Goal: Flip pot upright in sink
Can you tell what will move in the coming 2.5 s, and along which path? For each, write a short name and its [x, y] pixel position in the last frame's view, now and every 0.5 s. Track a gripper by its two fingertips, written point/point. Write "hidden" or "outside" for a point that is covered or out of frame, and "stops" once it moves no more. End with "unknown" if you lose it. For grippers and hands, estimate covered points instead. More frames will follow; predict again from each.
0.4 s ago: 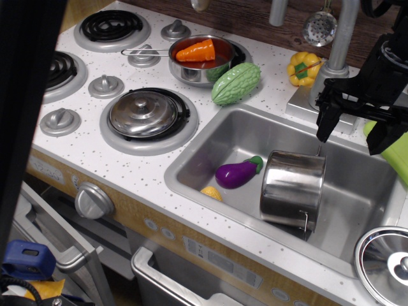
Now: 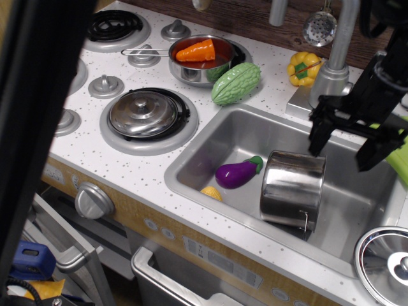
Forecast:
steel pot: [293, 190] [293, 190] [292, 190] [290, 191] [306, 194] [314, 196]
black gripper: [314, 154]/[362, 170] [308, 158]/[349, 179] [299, 163]/[334, 185] [285, 170]/[315, 187] [280, 172]/[298, 181] [276, 175]/[288, 180]

